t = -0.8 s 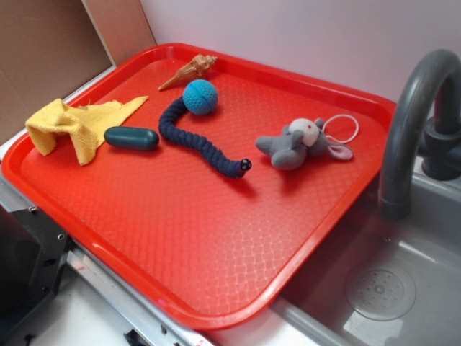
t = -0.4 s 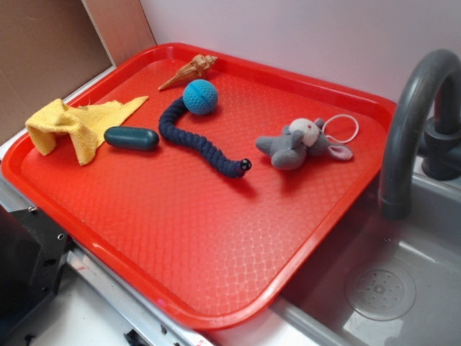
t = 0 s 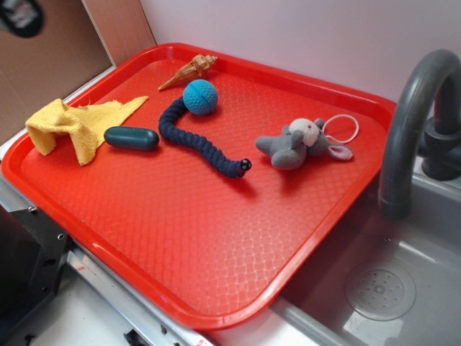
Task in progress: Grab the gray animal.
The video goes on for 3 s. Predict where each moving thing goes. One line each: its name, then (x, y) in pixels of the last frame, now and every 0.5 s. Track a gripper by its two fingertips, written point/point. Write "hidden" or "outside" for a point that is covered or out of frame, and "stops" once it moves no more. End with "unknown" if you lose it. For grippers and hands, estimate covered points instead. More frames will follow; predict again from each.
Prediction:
gray plush bunny: (301, 143) (301, 143) (301, 143) (301, 143) (297, 142) (288, 141) (251, 106)
robot's right gripper: (11, 11)/(47, 24) (148, 35)/(182, 53) (235, 76)/(271, 101) (288, 114)/(320, 140) (291, 129)/(321, 156) (295, 140)/(319, 166) (256, 107)/(281, 125)

